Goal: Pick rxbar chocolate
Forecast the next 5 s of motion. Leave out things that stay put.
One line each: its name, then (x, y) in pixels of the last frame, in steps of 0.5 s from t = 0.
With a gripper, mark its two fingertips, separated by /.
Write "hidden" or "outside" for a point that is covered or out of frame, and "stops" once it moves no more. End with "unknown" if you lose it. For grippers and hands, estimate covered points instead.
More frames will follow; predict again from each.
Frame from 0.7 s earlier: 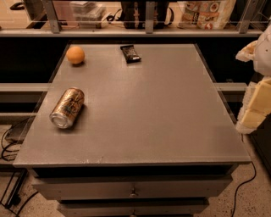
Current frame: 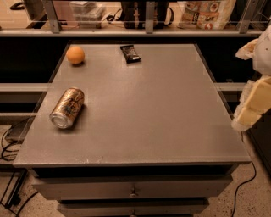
robot gripper: (238, 126)/(238, 55) (215, 111)/(225, 50) (191, 96)/(212, 45) (185, 94)/(206, 45) (167, 89)/(192, 46) (150, 80)/(175, 45) (142, 73)/(167, 41) (137, 69)/(162, 39) (130, 67)/(155, 42) (122, 65)/(148, 44) (116, 63)/(141, 45)

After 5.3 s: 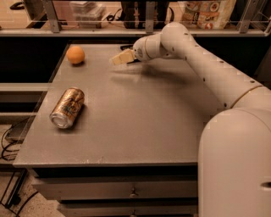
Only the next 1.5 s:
robot gripper: (112, 61)/(136, 46) (116, 60)/(134, 47) (119, 58)/(132, 48) (123, 56)/(129, 50)

